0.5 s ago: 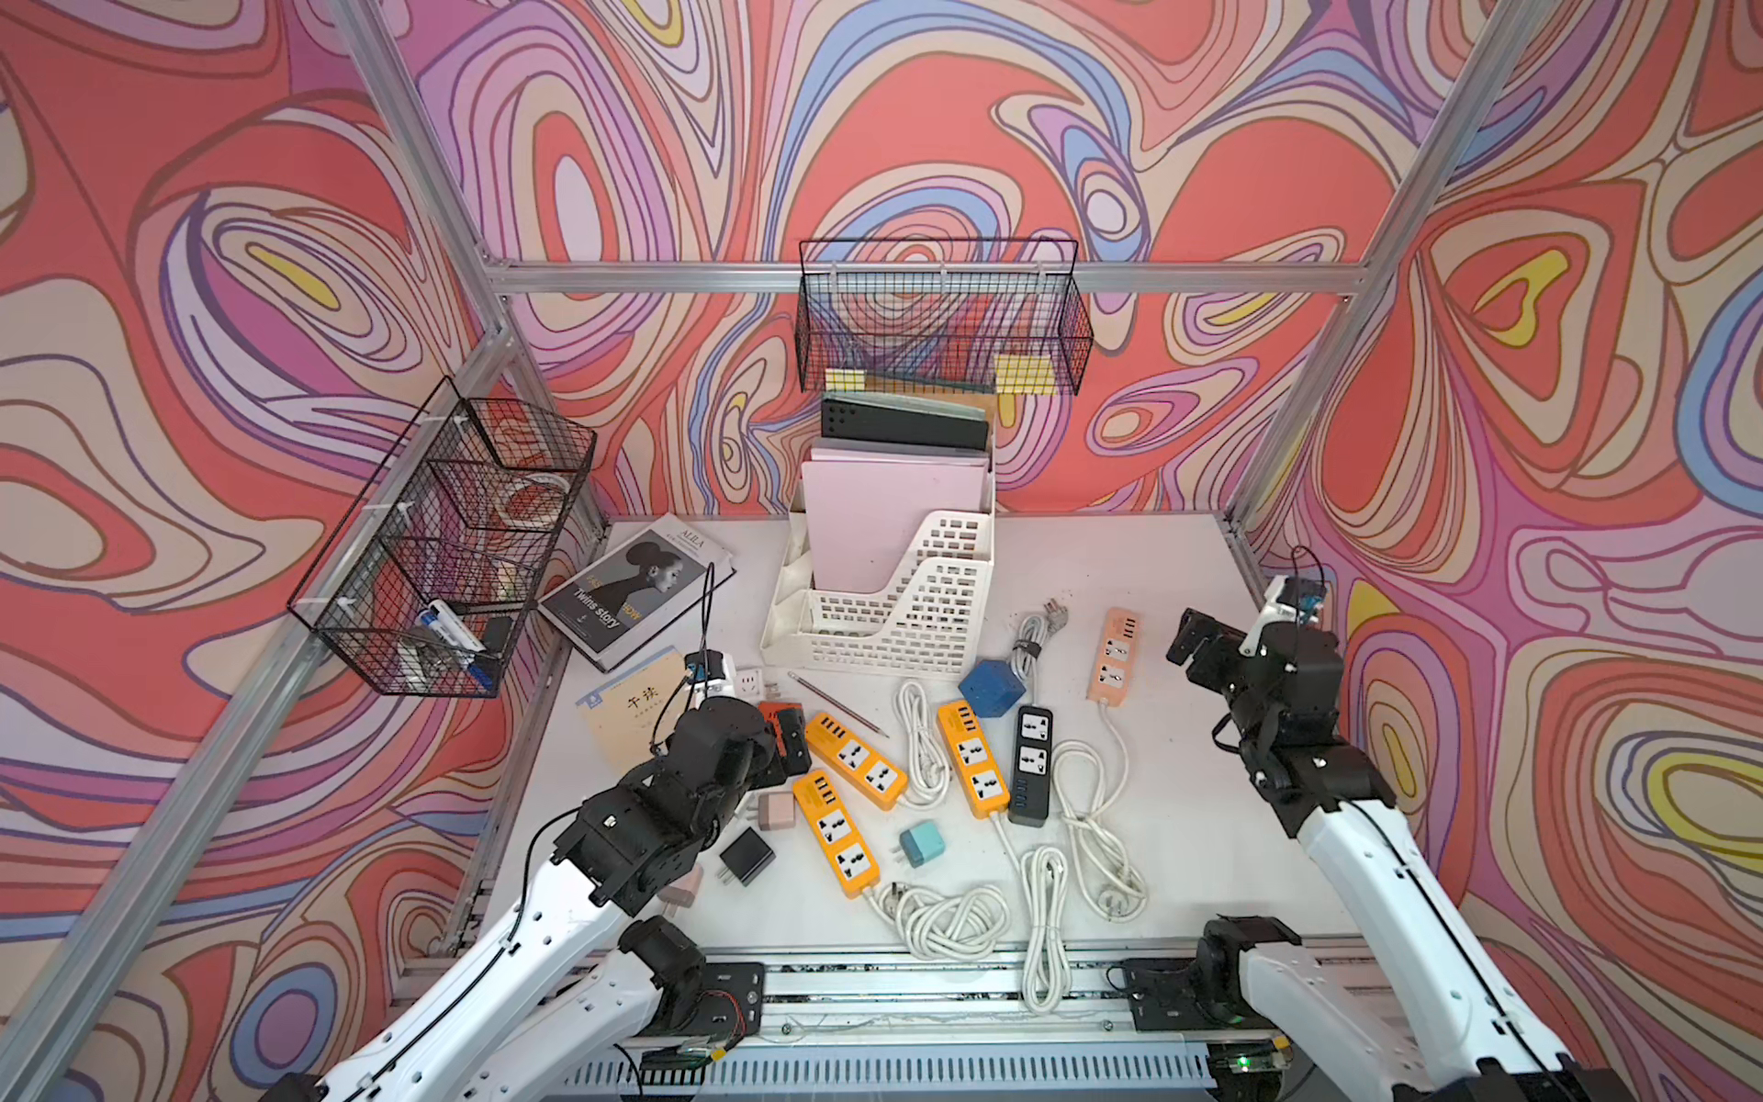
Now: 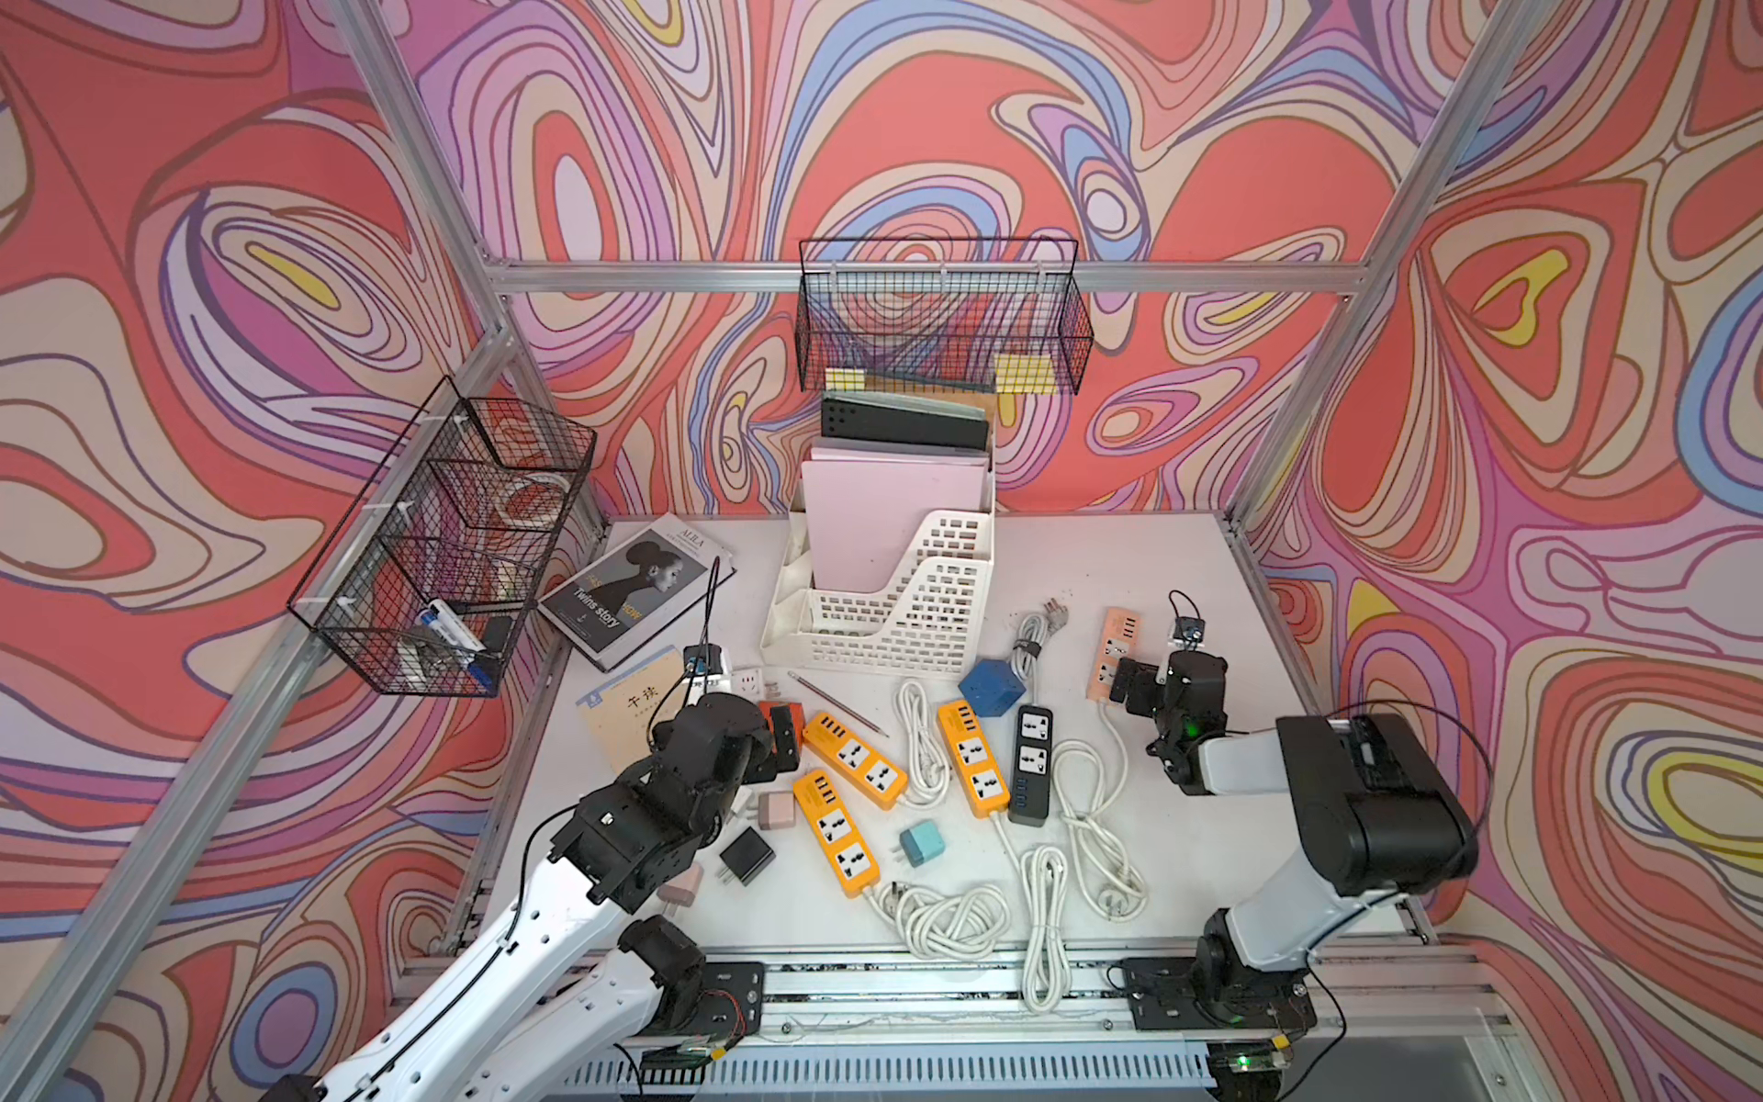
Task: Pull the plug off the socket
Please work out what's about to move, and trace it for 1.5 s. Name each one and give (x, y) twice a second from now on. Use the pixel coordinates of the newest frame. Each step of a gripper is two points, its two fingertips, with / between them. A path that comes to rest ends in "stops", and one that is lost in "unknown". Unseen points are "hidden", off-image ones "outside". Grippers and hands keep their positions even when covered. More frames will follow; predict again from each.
robot's left gripper: (706, 716)/(785, 707) (669, 722)/(738, 719) (676, 674)/(741, 671) (678, 671)/(744, 669)

